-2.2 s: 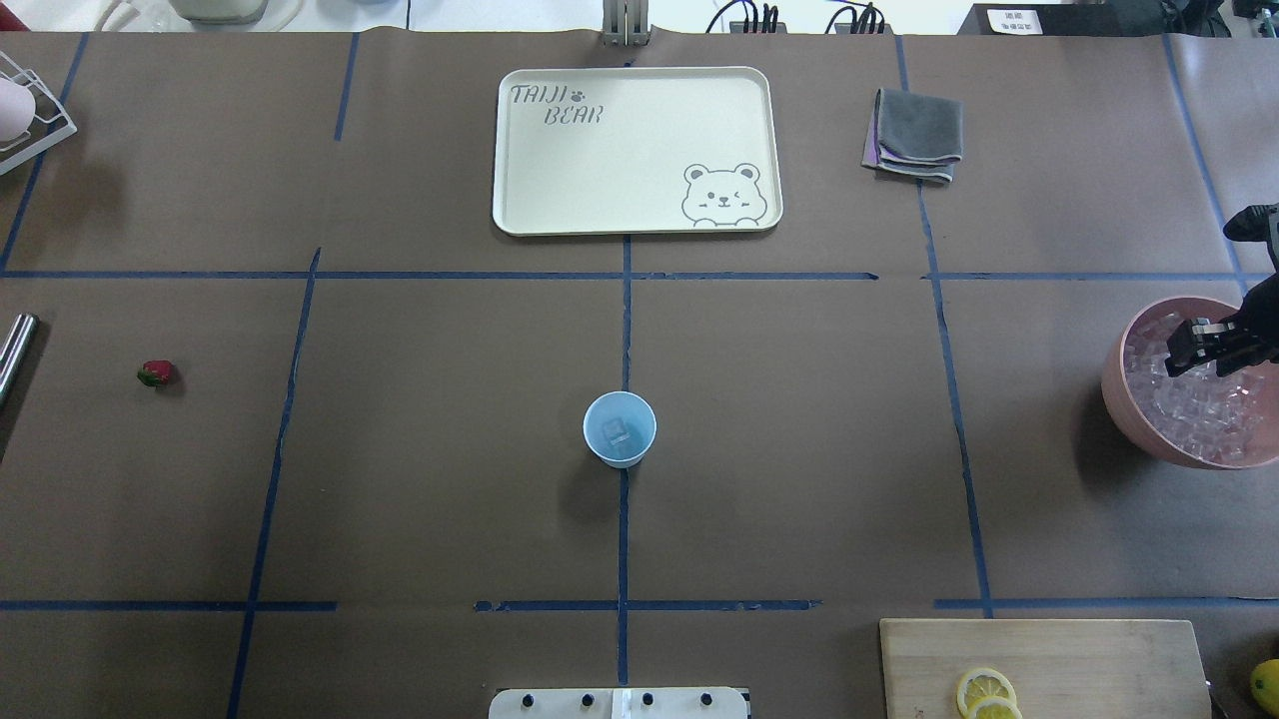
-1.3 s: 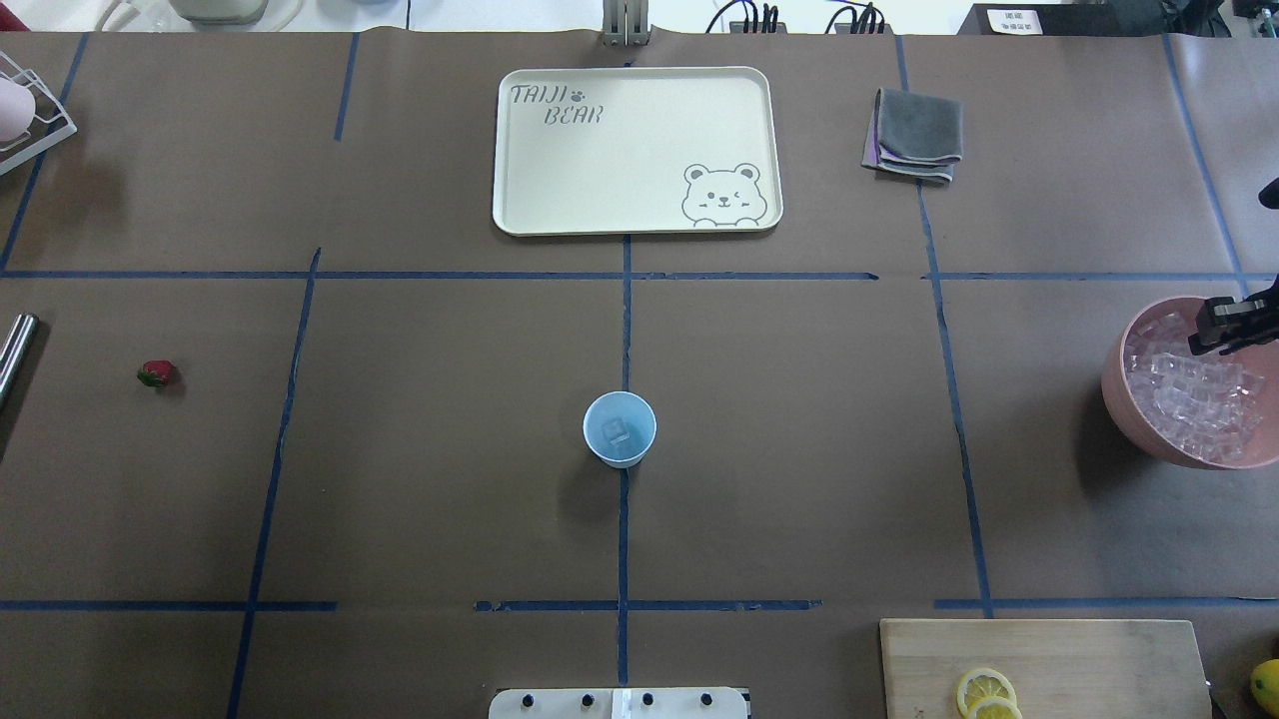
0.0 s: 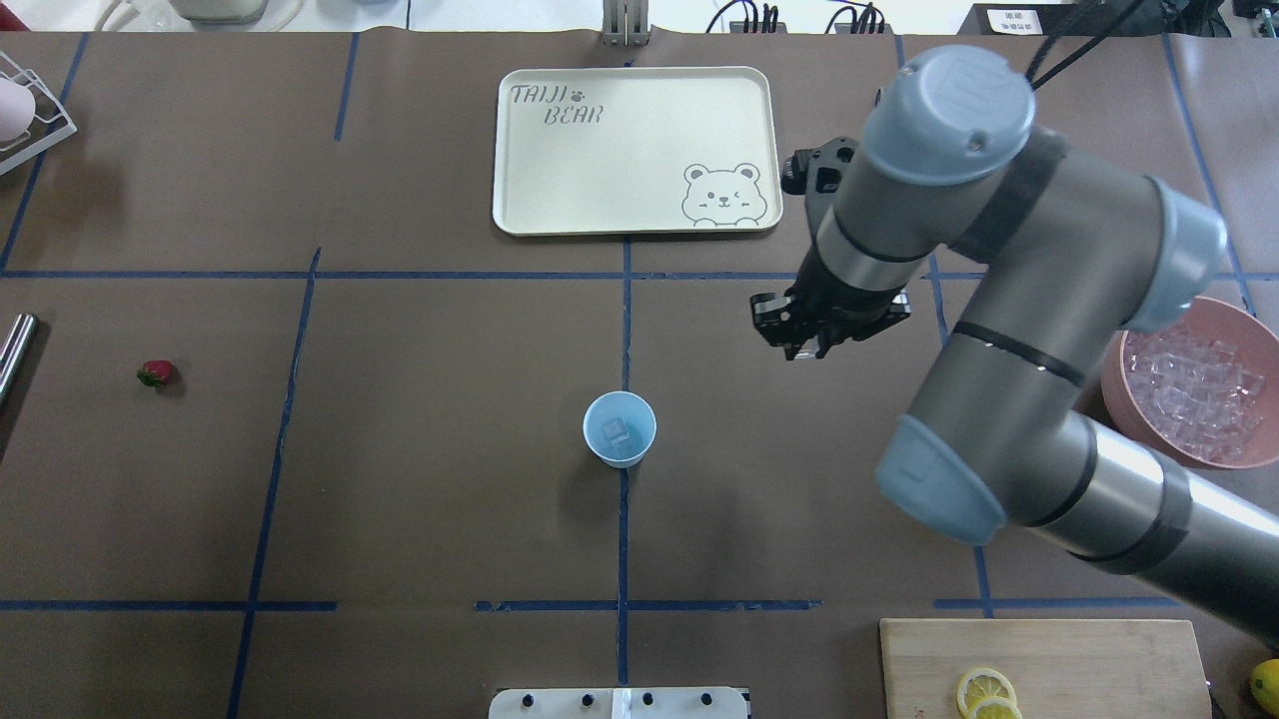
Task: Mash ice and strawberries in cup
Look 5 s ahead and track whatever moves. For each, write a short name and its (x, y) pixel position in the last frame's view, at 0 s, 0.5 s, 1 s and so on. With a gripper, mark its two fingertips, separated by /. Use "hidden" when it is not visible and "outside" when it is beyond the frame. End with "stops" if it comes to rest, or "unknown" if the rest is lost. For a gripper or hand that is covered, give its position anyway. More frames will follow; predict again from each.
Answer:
clear ice cube: (803, 350) (687, 398) (631, 421) (617, 431) (615, 438) stops
robot's left gripper: outside outside outside outside outside outside outside outside/(17, 308) (60, 357)/(137, 356) (110, 362)/(184, 361) (130, 356)/(203, 356)
robot's right gripper: (791, 351)/(815, 349) (664, 402)/(687, 401) (618, 422)/(641, 421) (605, 424)/(628, 423) (595, 423)/(638, 420) (576, 402)/(659, 398) (671, 299)/(761, 300) (914, 176)/(1002, 164) (1183, 113)/(1262, 90) outside outside

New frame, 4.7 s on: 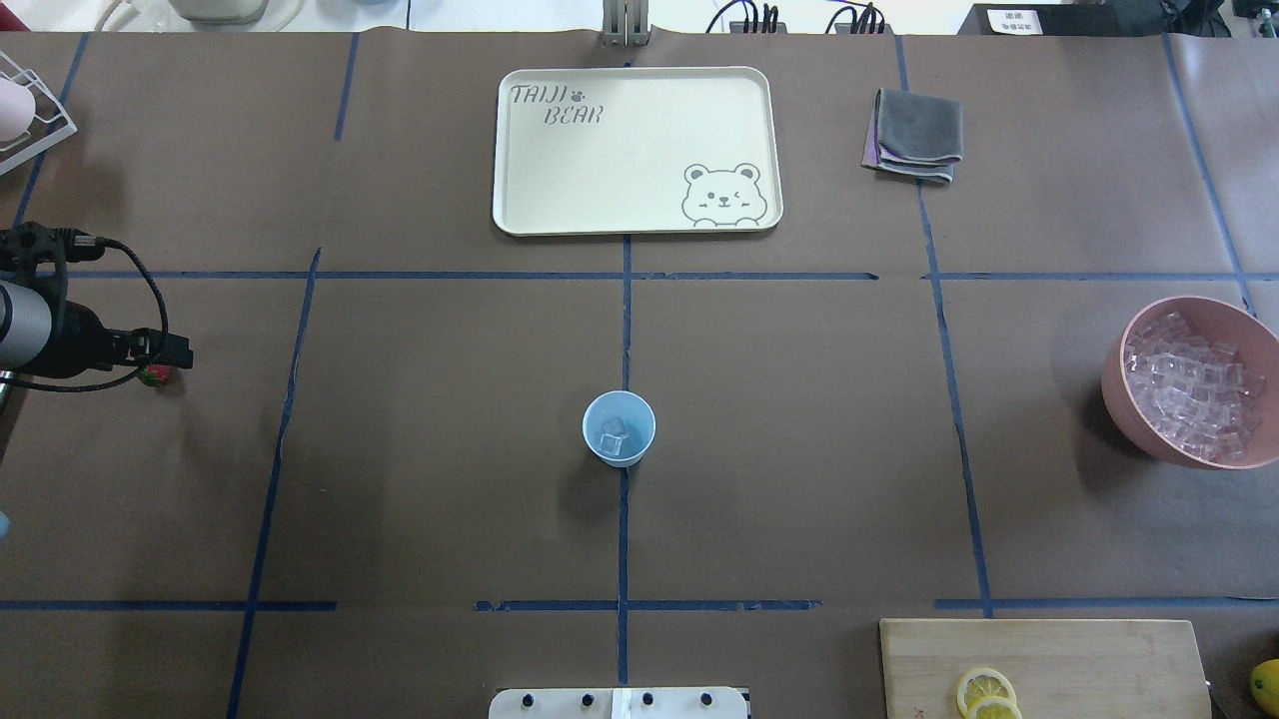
red strawberry: (158, 373) (158, 373) (158, 373) (158, 373) (158, 373) (158, 373) (158, 373) (159, 372) (169, 362) (283, 324) (418, 303)
robot's left gripper: (123, 359)/(196, 358) (128, 359)/(201, 358) (121, 365)/(193, 363) (123, 367)/(188, 365) (124, 369)/(186, 367) (132, 369)/(189, 367) (143, 370)/(174, 369) (150, 367)/(174, 366) (175, 348)/(200, 346) (295, 292)/(324, 285) (453, 315)/(481, 304)

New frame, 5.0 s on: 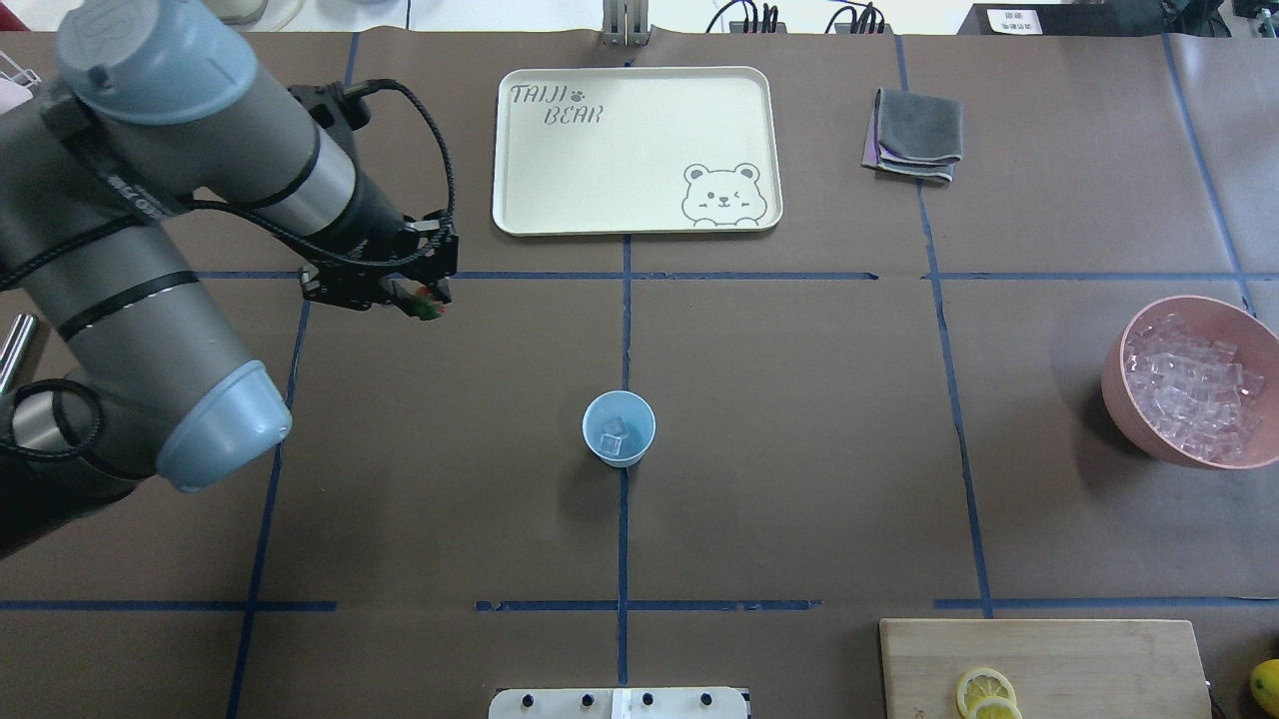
red strawberry: (424, 304) (545, 357) (606, 416) (622, 427) stops
robot's left gripper: (459, 317)/(487, 306) (561, 375)/(587, 365) (596, 418)/(622, 408) (609, 428)/(635, 419) (584, 434)/(658, 408) (532, 396)/(614, 371) (363, 338)/(451, 328) (138, 272)/(225, 278) (10, 293)/(89, 306) outside/(64, 332) outside/(48, 342)

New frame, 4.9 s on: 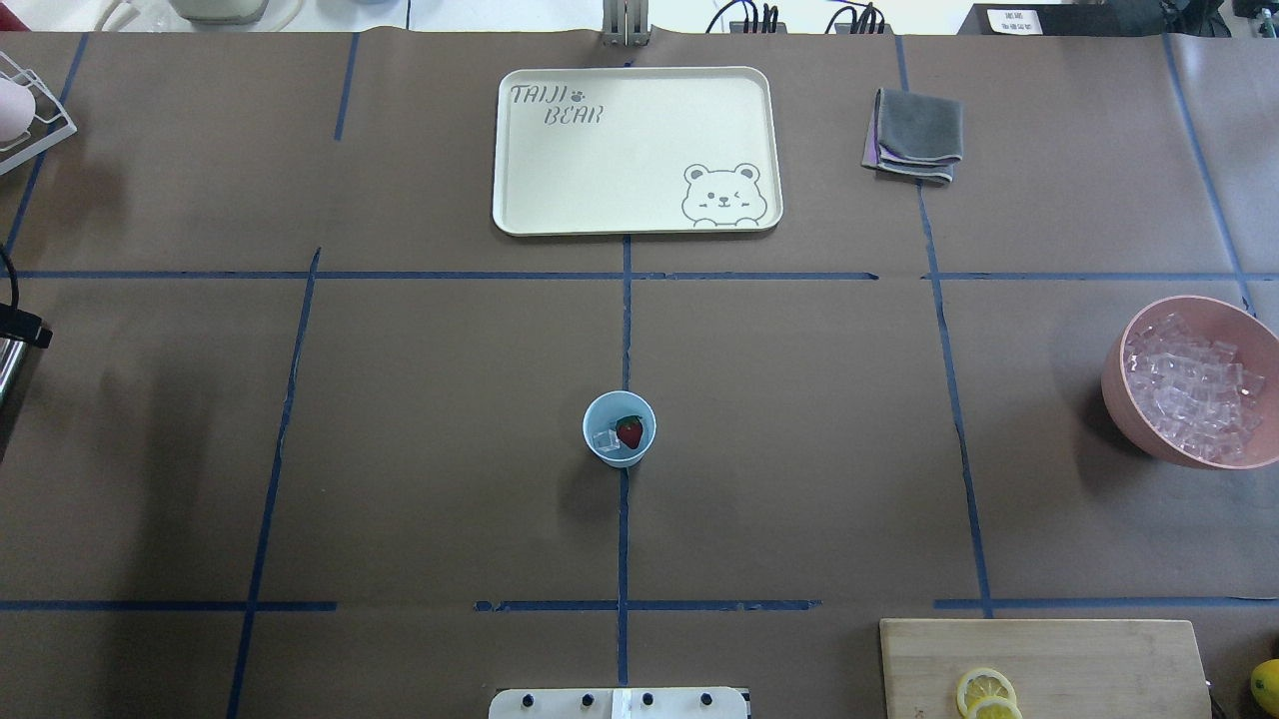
steel muddler with black tip: (2, 383) (2, 383) (2, 383) (2, 383) (2, 383) (2, 383) (2, 383) (2, 383) (2, 383) (3, 382) (17, 357)
robot's left gripper: outside/(51, 340) outside/(43, 349) outside/(44, 351) outside/(44, 352) outside/(45, 351) outside/(44, 352) outside/(45, 354) outside/(45, 357) outside/(39, 358) (13, 353)/(35, 355) (28, 307)/(49, 310)

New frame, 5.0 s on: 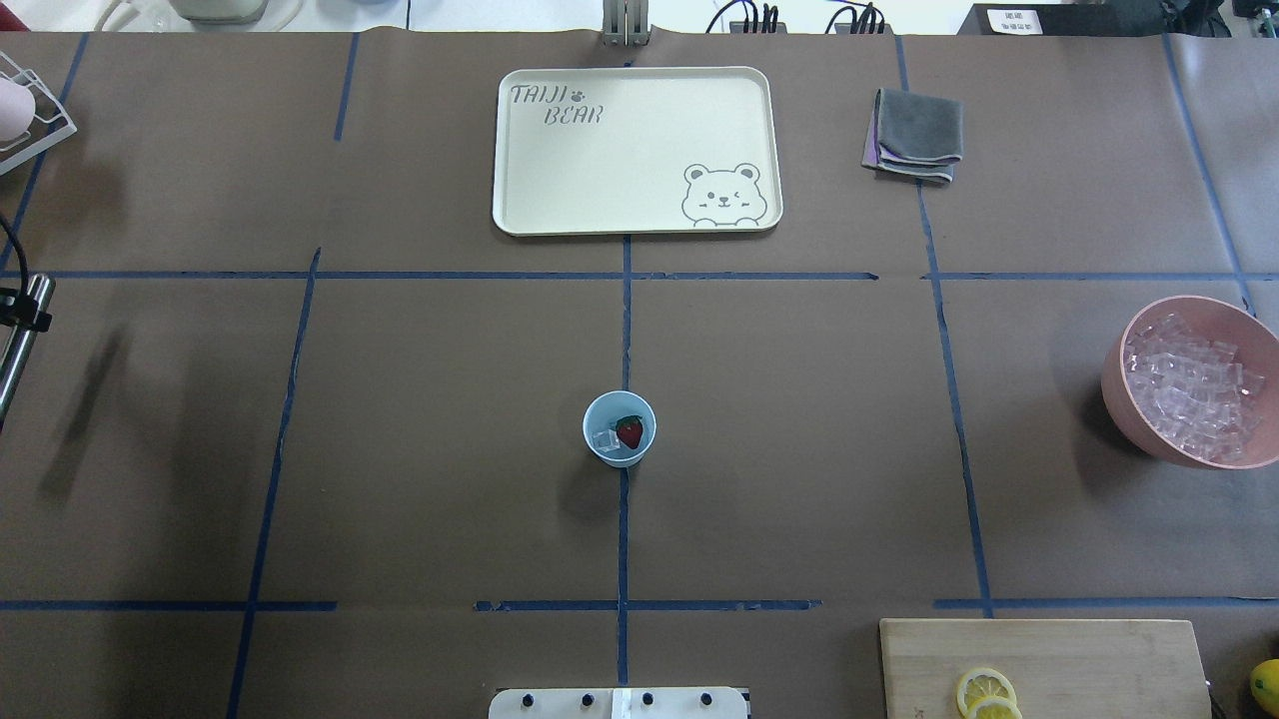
steel muddler with black tip: (18, 355) (50, 272) (81, 188) (135, 128) (273, 165) (420, 242) (537, 313) (609, 373) (606, 346) (602, 343) (609, 360)
robot's left gripper: (26, 301)/(48, 304) outside/(23, 192) (5, 91)/(34, 99) (132, 59)/(155, 67) (259, 107)/(280, 119) (429, 196)/(450, 212) (531, 291)/(553, 308) (597, 329)/(621, 347) (592, 294)/(617, 311) (593, 301)/(617, 318) (607, 315)/(630, 331)

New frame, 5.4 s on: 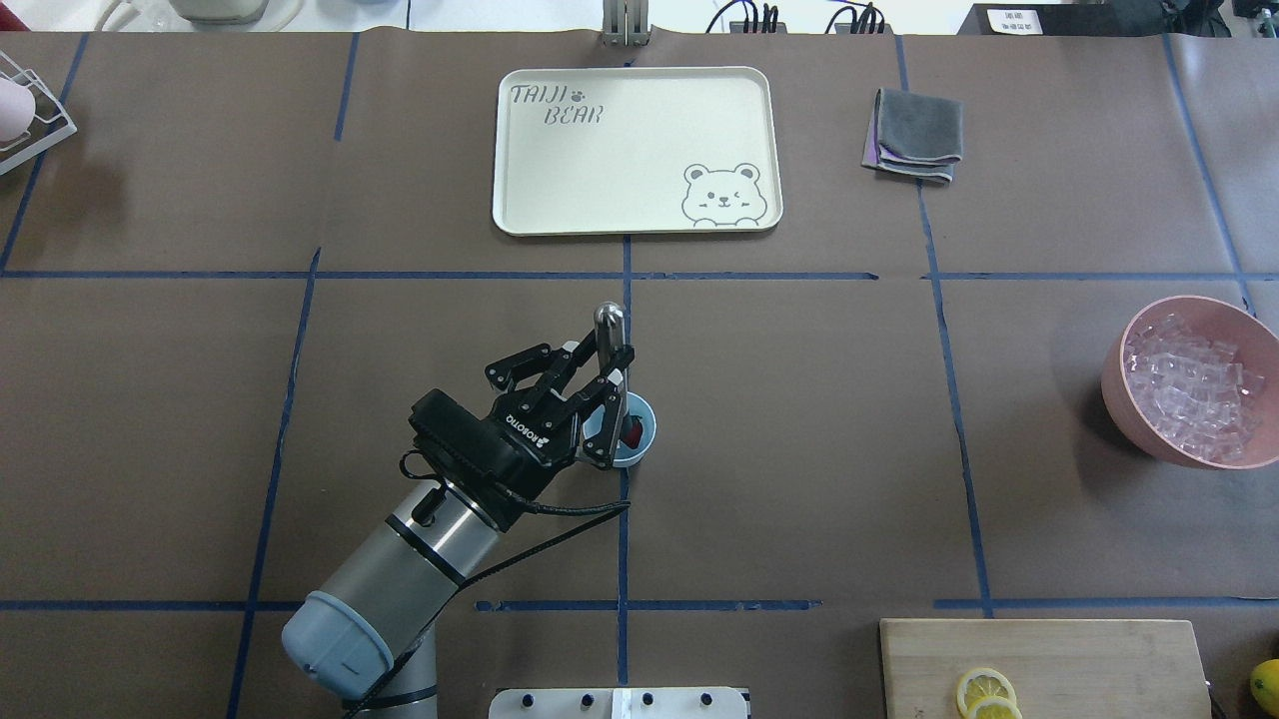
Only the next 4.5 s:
steel muddler with black tip: (616, 375) (616, 388) (615, 393) (614, 393) (617, 385) (606, 334) (565, 262) (487, 194) (366, 135) (312, 167)
robot's left gripper: (609, 332)/(632, 347) (610, 354)/(633, 370) (610, 356)/(633, 371) (607, 356)/(630, 371) (609, 347)/(632, 362) (596, 299)/(621, 313) (560, 211)/(586, 225) (473, 142)/(494, 152) (353, 80)/(373, 84) (287, 136)/(306, 136)

